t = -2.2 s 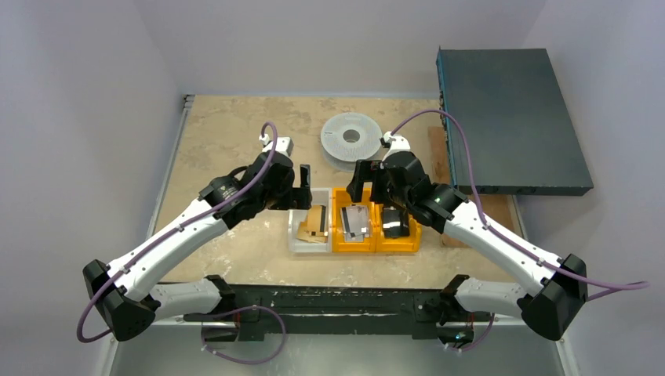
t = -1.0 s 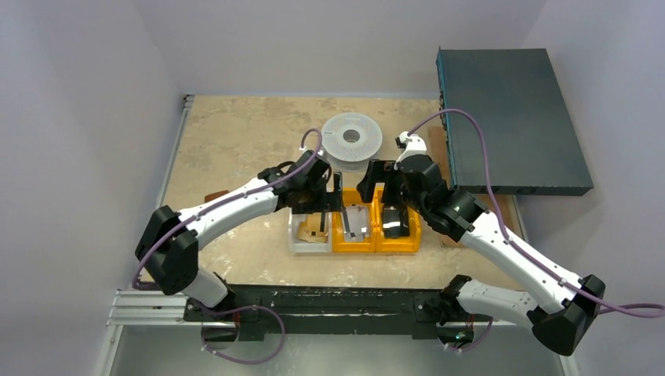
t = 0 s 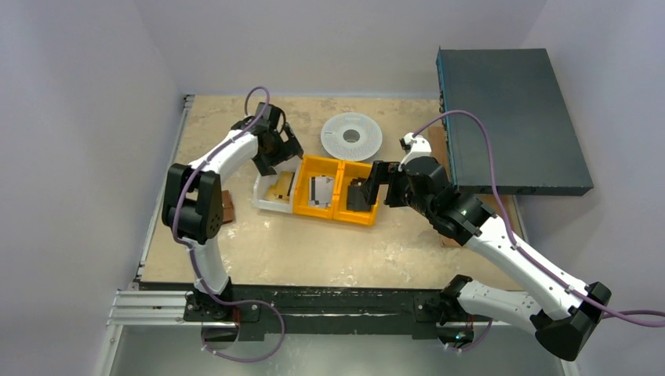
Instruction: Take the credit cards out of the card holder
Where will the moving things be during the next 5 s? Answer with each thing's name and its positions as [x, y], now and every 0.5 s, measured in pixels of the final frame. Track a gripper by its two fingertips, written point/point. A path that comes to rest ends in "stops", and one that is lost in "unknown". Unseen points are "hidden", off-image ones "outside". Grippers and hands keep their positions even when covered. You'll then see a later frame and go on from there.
row of white and orange bins: [317, 188] [297, 179] [291, 177] stops
brown leather card holder: [220, 209] [220, 209] [220, 209] [220, 209] [219, 210] [221, 213] [248, 237] [293, 256] [322, 257] [328, 255] [335, 260]
robot's left gripper: [275, 172]/[300, 158] [252, 165]/[275, 148] [219, 183]/[245, 163] [210, 210]/[221, 196] [218, 207]/[223, 199] [223, 212]/[224, 211] [247, 235]/[248, 234] [304, 245]/[305, 244] [326, 239]/[327, 238] [327, 238]/[328, 238] [363, 246]/[365, 245]
robot's right gripper: [361, 187]/[392, 185] [359, 189]/[390, 187] [356, 194]/[386, 190] [354, 205]/[382, 199] [354, 206]/[382, 199] [353, 206]/[381, 199] [348, 207]/[376, 200] [349, 213]/[377, 206] [352, 229]/[377, 223] [348, 226]/[373, 222] [367, 225]/[395, 223]

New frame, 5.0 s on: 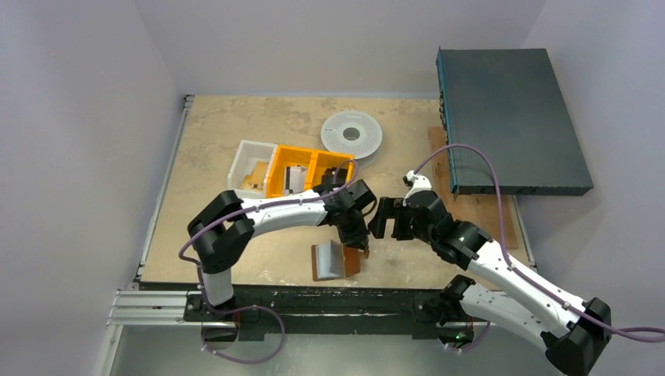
brown leather card holder: [336, 261] [331, 269] [323, 271] [323, 271] [323, 272] [327, 267] [334, 263] [340, 264] [343, 261] [344, 259] [327, 258]
robot's left gripper: [364, 247]/[367, 246] [367, 250]/[378, 248] [356, 228]/[371, 225] [279, 232]/[295, 225] [271, 246]/[287, 239] [284, 254]/[298, 249] [306, 256]/[316, 253] [323, 243]/[333, 240] [331, 240]/[341, 237] [330, 240]/[340, 238] [297, 244]/[306, 241]
robot's right gripper: [368, 225]/[396, 224] [369, 226]/[397, 226] [358, 223]/[383, 220] [318, 273]/[342, 257] [319, 280]/[340, 265] [336, 268]/[339, 267] [340, 258]/[343, 257] [337, 256]/[351, 250] [343, 262]/[358, 255] [356, 261]/[357, 261] [330, 259]/[332, 259]

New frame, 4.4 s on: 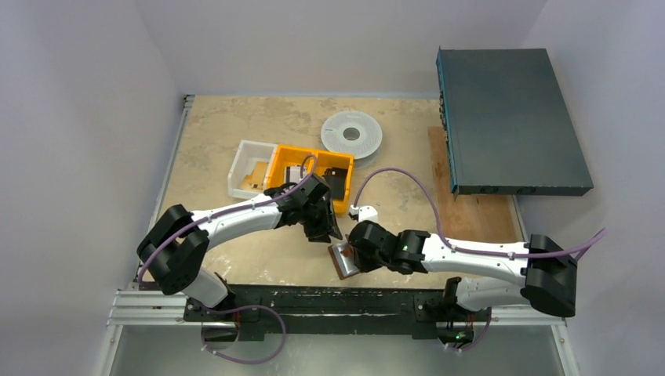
brown leather card holder: [346, 259] [330, 258] [313, 258] stops
robot's left gripper: [332, 240]/[341, 237] [303, 242]/[312, 239] [285, 253]/[294, 250] [287, 255]/[294, 253] [306, 247]/[312, 246] [316, 250]/[321, 249] [316, 250]/[322, 249] [299, 250]/[306, 249] [295, 257]/[302, 256] [304, 254]/[310, 253] [312, 253]/[318, 252]
robot's right gripper: [355, 261]/[358, 261] [338, 261]/[340, 261] [331, 258]/[332, 258] [337, 263]/[338, 263] [334, 263]/[337, 262] [334, 253]/[343, 252] [330, 261]/[333, 260] [329, 263]/[330, 262] [327, 263]/[329, 263] [326, 264]/[329, 263] [322, 262]/[333, 258]

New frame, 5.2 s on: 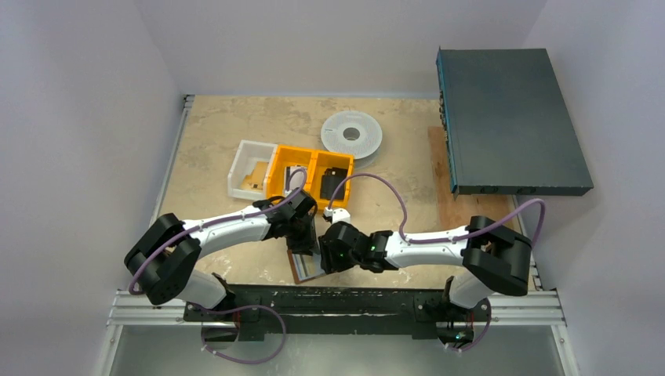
robot's left gripper: [313, 253]/[319, 252] [305, 252]/[313, 251] [303, 253]/[307, 253] [299, 254]/[303, 254] [299, 252]/[302, 251] [302, 251]/[305, 251] [311, 247]/[314, 247] [326, 247]/[329, 247] [323, 242]/[326, 242] [294, 256]/[298, 256] [295, 255]/[298, 255]
robot's right gripper: [322, 265]/[334, 261] [324, 265]/[326, 265] [327, 262]/[328, 262] [326, 258]/[327, 258] [319, 260]/[320, 260] [322, 258]/[324, 259] [324, 249]/[330, 250] [329, 248]/[334, 248] [330, 256]/[332, 256] [314, 245]/[320, 245] [312, 254]/[318, 254]

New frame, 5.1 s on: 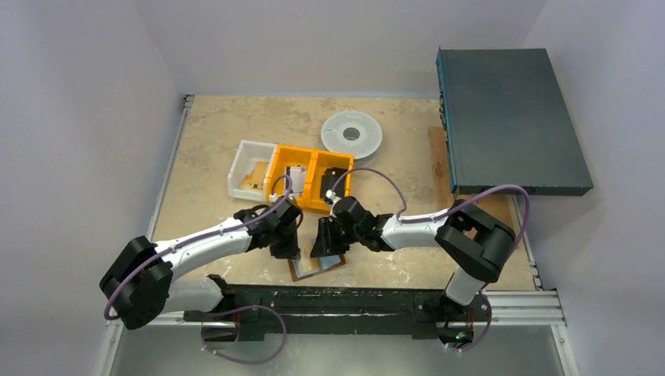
robot's right gripper: [311, 255]/[317, 254] [311, 255]/[317, 255] [318, 254]/[322, 255] [321, 254]/[323, 255] [322, 254]/[323, 254] [327, 251]/[328, 251] [327, 252]/[329, 253] [324, 253]/[326, 254] stops

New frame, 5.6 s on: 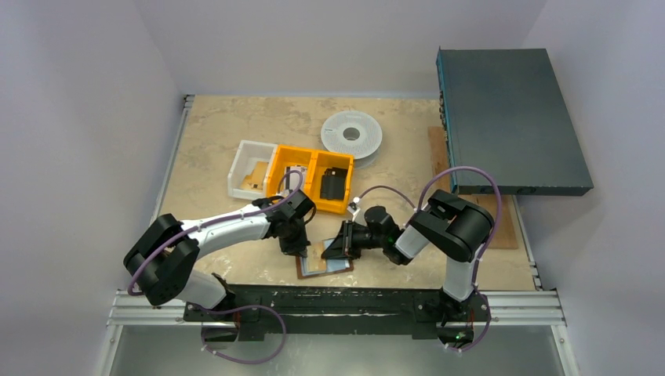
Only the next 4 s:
gold credit card: [317, 257] [319, 259] [321, 258] [324, 258] [325, 258] [326, 257] [328, 256] [335, 253] [337, 244]
robot's right gripper: [320, 255]/[322, 256] [324, 257]/[325, 257] [328, 256]/[329, 256] [330, 255]/[331, 256] [333, 255]/[333, 255] [330, 254]/[332, 255] [332, 253]/[332, 253] [342, 251]/[342, 252] [343, 242]/[344, 242]

